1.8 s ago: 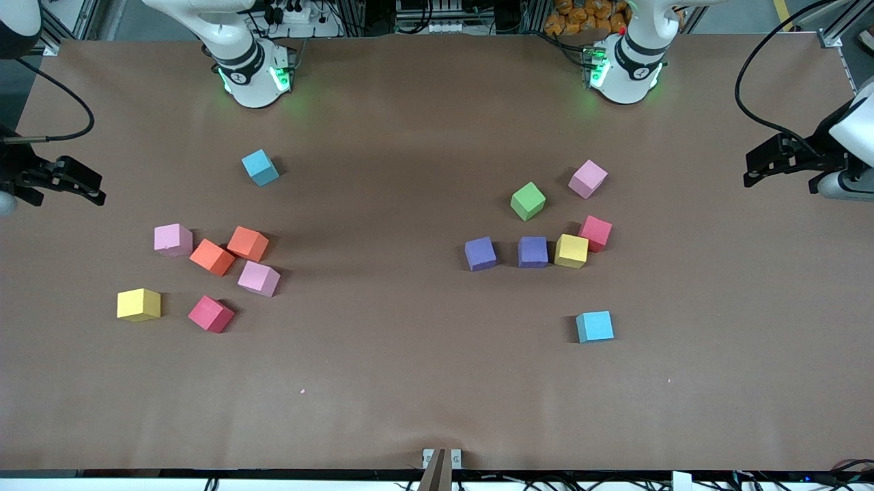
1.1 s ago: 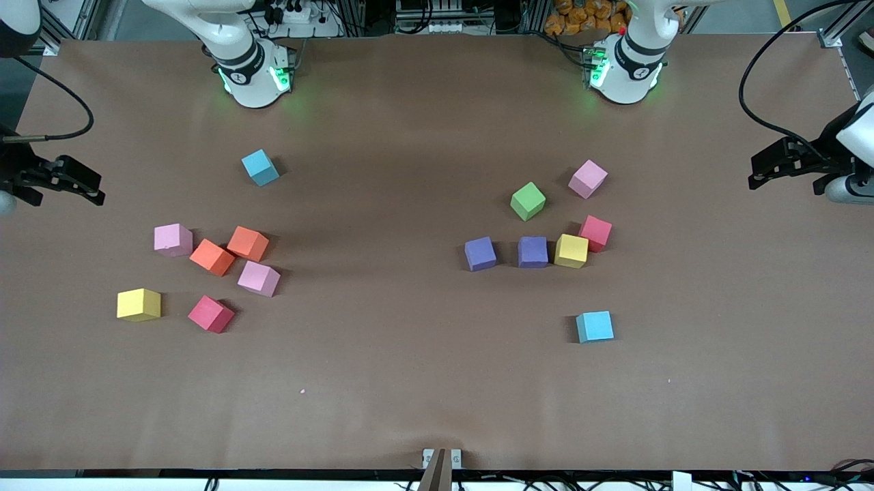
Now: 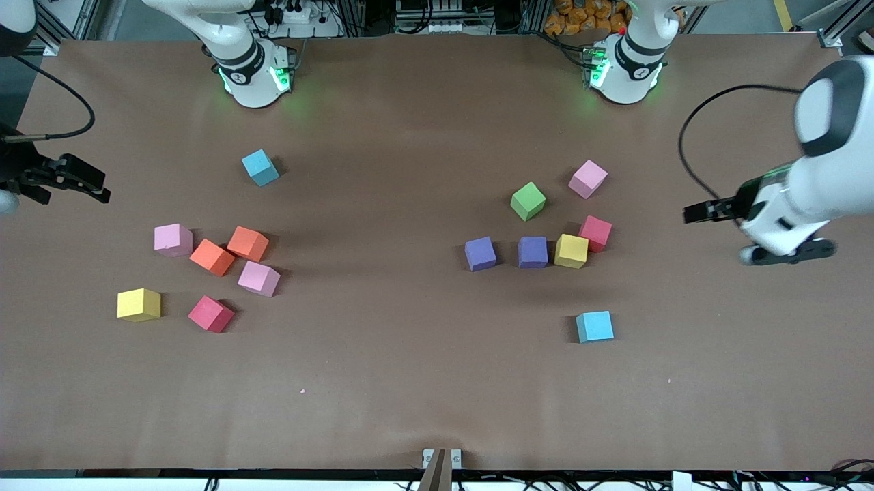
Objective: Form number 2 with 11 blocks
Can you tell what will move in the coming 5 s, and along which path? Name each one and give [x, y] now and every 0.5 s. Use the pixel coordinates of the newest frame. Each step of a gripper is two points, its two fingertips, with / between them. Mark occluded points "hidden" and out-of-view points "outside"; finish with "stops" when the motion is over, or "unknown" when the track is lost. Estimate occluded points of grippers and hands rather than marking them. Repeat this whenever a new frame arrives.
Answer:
crimson block: [595, 233] [595, 233] [595, 233] [595, 233] [595, 233] hidden hidden hidden [458, 183] [416, 171] [406, 169]
robot's left gripper: [688, 219]/[734, 213] [632, 222]/[673, 224] [588, 222]/[625, 230] [579, 223]/[614, 233] [579, 222]/[610, 232] [586, 231]/[608, 235] [562, 222]/[587, 223] [507, 202]/[529, 200] [436, 171]/[456, 168] [397, 159]/[416, 156] [388, 154]/[416, 152]
robot's right gripper: [51, 199]/[106, 199] [50, 200]/[103, 200] [57, 202]/[109, 201] [63, 205]/[115, 203] [63, 205]/[115, 203] [61, 205]/[113, 204] [62, 205]/[114, 204] [62, 205]/[114, 204] [63, 206]/[115, 205] [109, 232]/[157, 228] [158, 293]/[200, 290]

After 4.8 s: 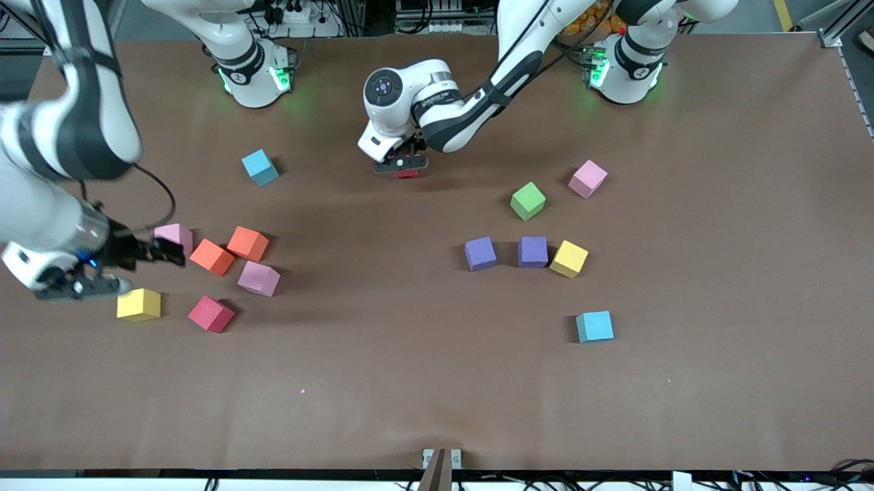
purple block: [479, 254] [479, 254] [479, 254] hidden hidden hidden hidden hidden hidden hidden [429, 184]
crimson block: [210, 315] [210, 315] [210, 315] [210, 315] [210, 315] [212, 314] [219, 310] [226, 305] [239, 285] [258, 247] [278, 209]
robot's left gripper: [393, 155]/[412, 152] [384, 155]/[417, 153] [421, 223]/[456, 211] [449, 250]/[482, 234] [462, 264]/[496, 252] [460, 264]/[493, 254] [456, 251]/[474, 240] [439, 213]/[449, 195] [430, 205]/[435, 185] stops
robot's right gripper: [135, 266]/[181, 262] [167, 311]/[206, 312] [175, 314]/[211, 323] [185, 311]/[215, 329] [187, 308]/[217, 326] [192, 303]/[221, 321] [207, 312]/[227, 322] [212, 311]/[236, 313] [238, 282]/[264, 277] [270, 236]/[294, 225] [264, 209]/[284, 195]

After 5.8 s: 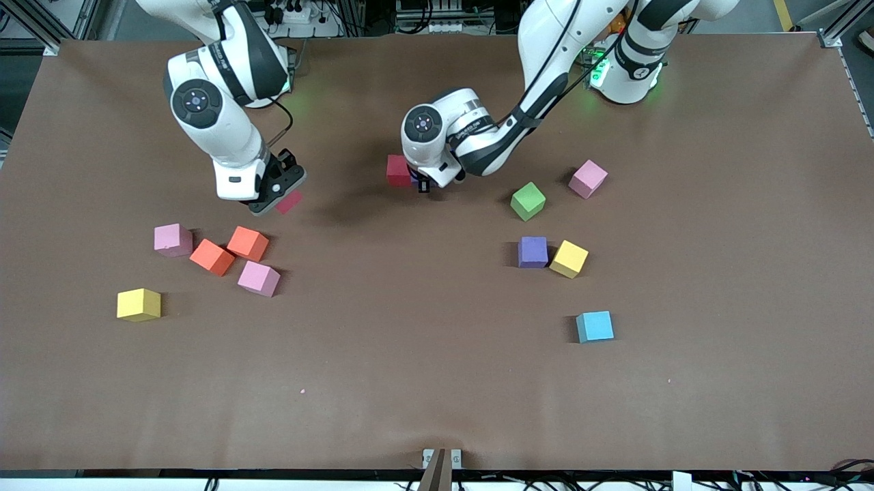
crimson block: [285, 199] [300, 193] [310, 191] [310, 191] [328, 184] [349, 181] [359, 175] [369, 169] stops
robot's left gripper: [423, 184]/[423, 165] [419, 179]/[419, 158] [423, 175]/[423, 142] [450, 198]/[455, 163] [483, 236]/[506, 206] [499, 258]/[532, 243] [508, 264]/[543, 254] [510, 260]/[546, 254] [515, 261]/[551, 255] [514, 256]/[550, 250] [513, 253]/[549, 248]
robot's right gripper: [269, 201]/[289, 185] [284, 195]/[303, 180] [298, 194]/[314, 177] [297, 199]/[307, 178] [326, 191]/[330, 169] [346, 191]/[346, 170] [358, 187]/[358, 167] [366, 177]/[366, 157] [371, 172]/[371, 152] stops

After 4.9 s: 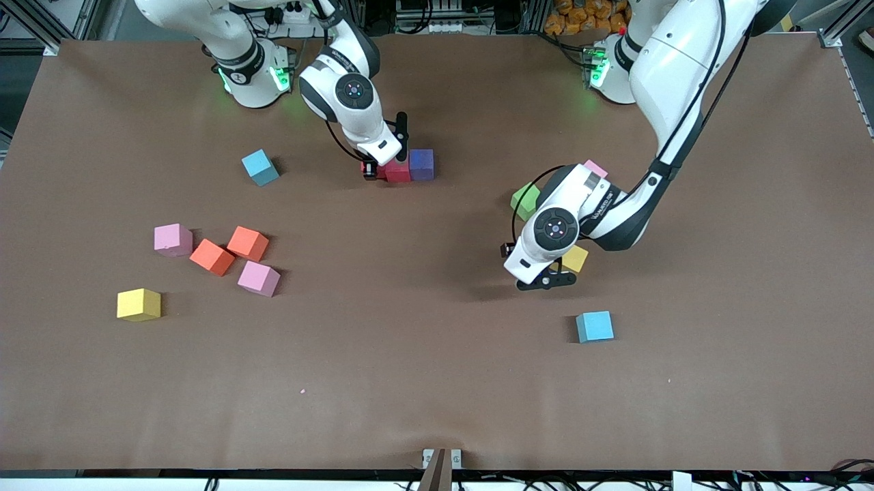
robot's left gripper: [513, 253]/[549, 248] [513, 253]/[548, 248] [518, 254]/[541, 251] [504, 253]/[526, 250] [482, 238]/[503, 236] [467, 226]/[488, 224] [430, 194]/[451, 194] [420, 196]/[440, 195] [416, 192]/[435, 192] stops
robot's right gripper: [373, 175]/[373, 156] [373, 176]/[373, 156] [372, 180]/[373, 150] [370, 177]/[371, 146] [342, 174]/[346, 141] [267, 206]/[286, 173] [225, 230]/[248, 198] [221, 260]/[238, 228] [225, 261]/[240, 229] [223, 260]/[237, 227] [241, 252]/[254, 219]

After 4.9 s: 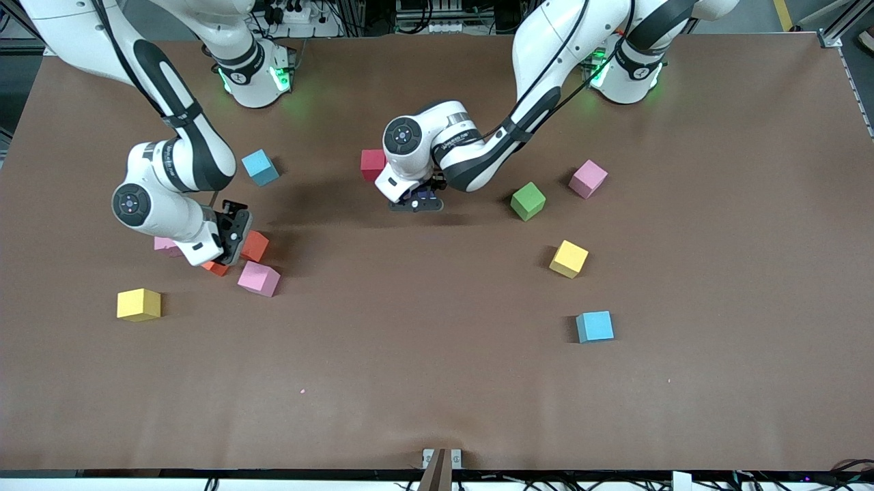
orange block: [249, 244] [251, 244] [250, 245] [250, 245] [250, 246] [247, 247] [242, 243] [254, 231] [309, 230] [362, 232] [392, 236]
robot's left gripper: [411, 190]/[431, 189] [411, 189]/[430, 189] [405, 191]/[431, 190] [410, 213]/[446, 208] [481, 258]/[516, 243] [523, 268]/[556, 251] [553, 262]/[584, 243] [560, 261]/[592, 244] [560, 263]/[596, 254] [548, 254]/[585, 254] [543, 251]/[580, 260]
robot's right gripper: [235, 254]/[248, 221] [243, 259]/[255, 226] [248, 266]/[258, 233] [249, 264]/[258, 232] [246, 264]/[257, 232] [246, 261]/[255, 237] [238, 256]/[246, 234] [245, 242]/[257, 220] [304, 235]/[323, 217] [355, 234]/[377, 224] [383, 244]/[406, 239]

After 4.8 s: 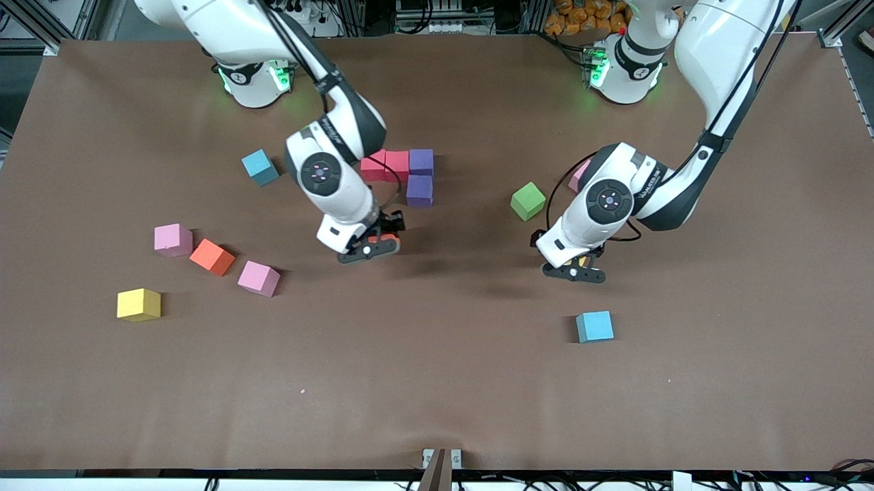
orange block: [382, 237] [402, 235] [415, 226] [417, 220] stops
yellow block: [568, 259] [568, 259] [568, 259] hidden hidden [568, 259] hidden hidden hidden hidden [550, 278]
robot's left gripper: [542, 250]/[579, 254] [543, 250]/[579, 262] [541, 254]/[575, 271] [548, 262]/[581, 279] [547, 260]/[580, 277] [550, 255]/[582, 270] [555, 254]/[588, 270] [559, 258]/[581, 267] [545, 262]/[567, 270] [535, 271]/[559, 273] [557, 283]/[580, 278]
robot's right gripper: [371, 241]/[394, 234] [392, 238]/[415, 236] [407, 224]/[430, 223] stops

